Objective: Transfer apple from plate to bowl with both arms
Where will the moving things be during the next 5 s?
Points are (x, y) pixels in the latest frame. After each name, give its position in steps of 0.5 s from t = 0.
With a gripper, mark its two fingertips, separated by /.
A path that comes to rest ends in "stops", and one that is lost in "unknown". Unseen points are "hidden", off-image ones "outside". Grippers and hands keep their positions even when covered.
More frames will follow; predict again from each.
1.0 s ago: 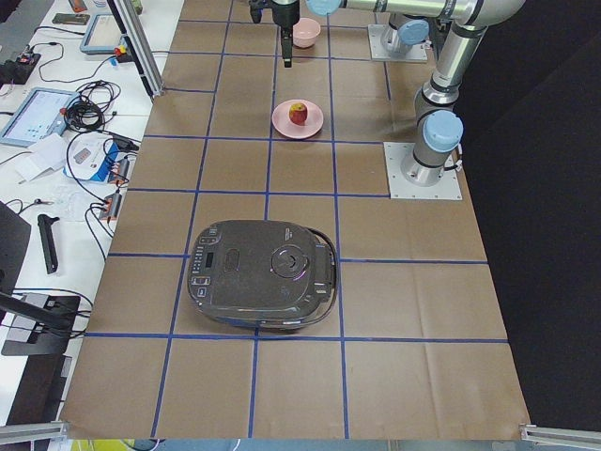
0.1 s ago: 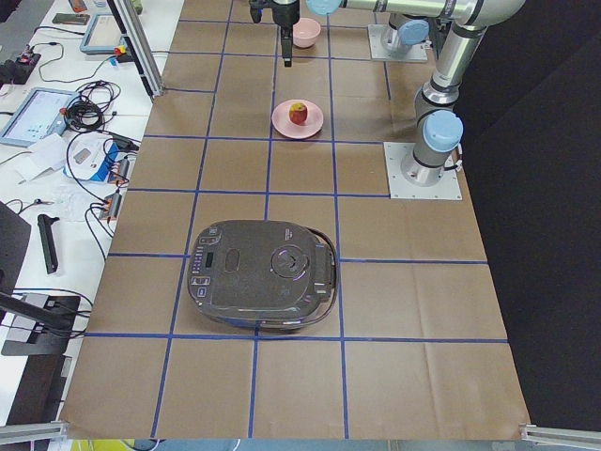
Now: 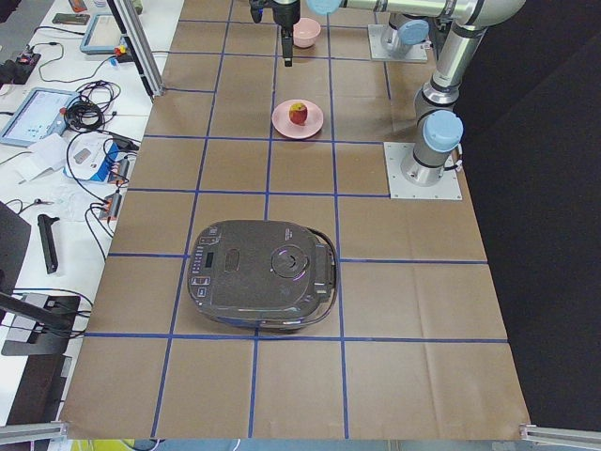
red-yellow apple: (298, 114) (298, 114) (298, 114) (298, 114) (298, 114) (298, 105) (299, 87) (301, 79) (303, 73) (302, 65) (298, 56)
pink bowl: (304, 33) (304, 33) (304, 33) (304, 33) (304, 33) hidden hidden hidden hidden (300, 63) (300, 63)
left gripper: (288, 67)/(288, 55) (291, 93)/(292, 81) (294, 118)/(295, 105) (296, 119)/(296, 107) (298, 120)/(298, 108) (299, 111)/(299, 100) (301, 92)/(301, 82) (304, 85)/(302, 75) (307, 80)/(303, 69) (308, 72)/(302, 63) (304, 61)/(297, 53)

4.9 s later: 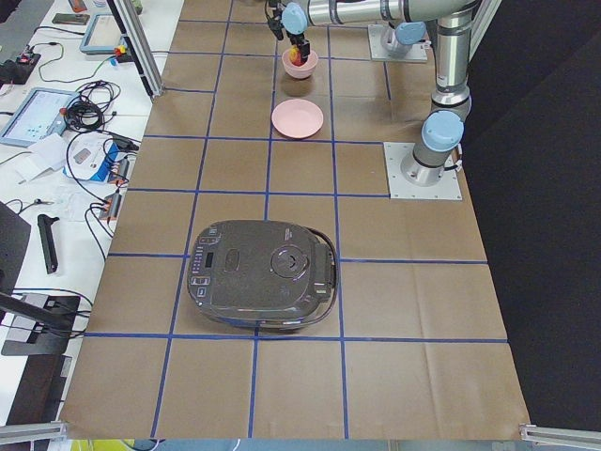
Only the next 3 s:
left gripper: (304, 61)/(297, 54) (306, 60)/(297, 53) (307, 58)/(297, 52) (300, 48)/(297, 40) (295, 53)/(294, 44) (290, 60)/(290, 50) (285, 66)/(287, 55)

